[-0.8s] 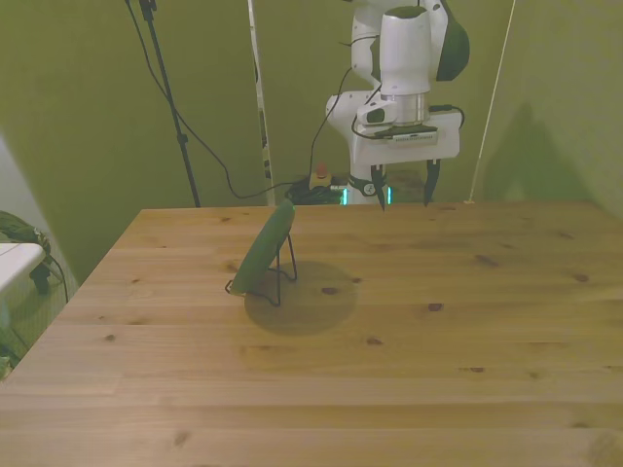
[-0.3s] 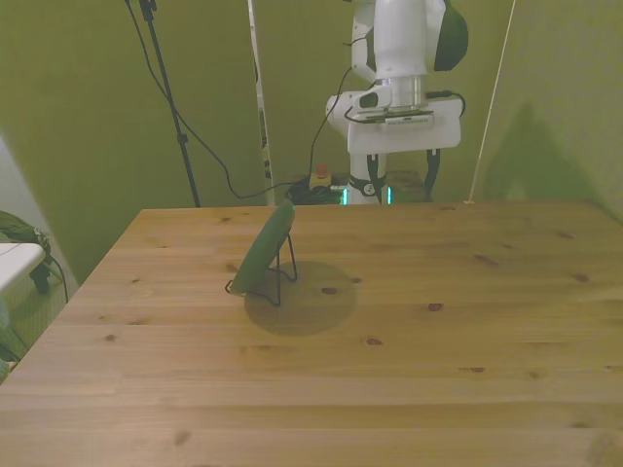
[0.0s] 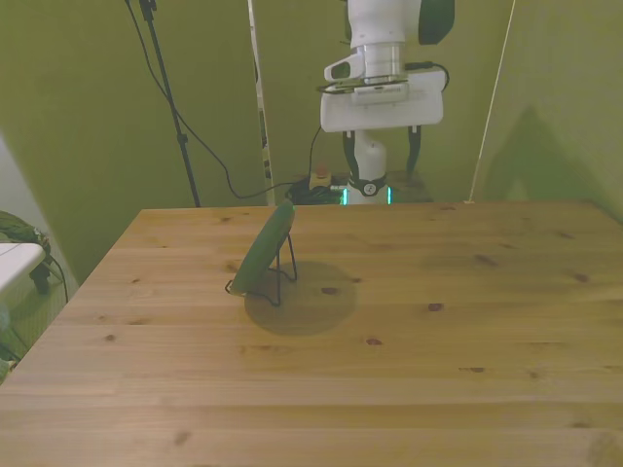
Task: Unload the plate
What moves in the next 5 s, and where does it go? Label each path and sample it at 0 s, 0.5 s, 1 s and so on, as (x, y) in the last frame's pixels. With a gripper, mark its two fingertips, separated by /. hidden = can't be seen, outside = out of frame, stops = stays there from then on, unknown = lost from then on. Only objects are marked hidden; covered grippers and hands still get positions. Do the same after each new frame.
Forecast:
gripper: (357, 180)/(403, 177) (295, 159)/(341, 162) (279, 151)/(324, 152) (253, 155)/(297, 148) (238, 175)/(281, 163) (239, 188)/(280, 175) (267, 214)/(308, 200) (286, 225)/(328, 211) (282, 213)/(312, 203) (285, 209)/(297, 205) (286, 204)/(287, 204)

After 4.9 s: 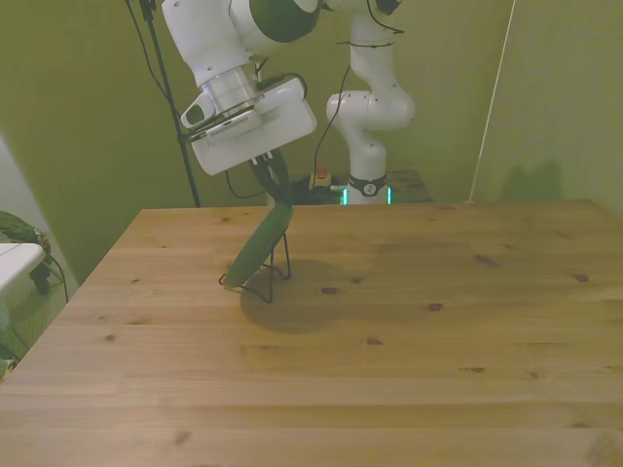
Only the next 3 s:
green plate: (258, 244) (248, 230) (249, 207) (273, 180) (339, 192) (406, 262) (403, 294)
gripper: (287, 205)/(288, 204) (278, 195)/(278, 195) (283, 169)/(283, 169) (301, 125)/(301, 125) (376, 137)/(376, 137) (453, 223)/(453, 223) (454, 272)/(454, 272)

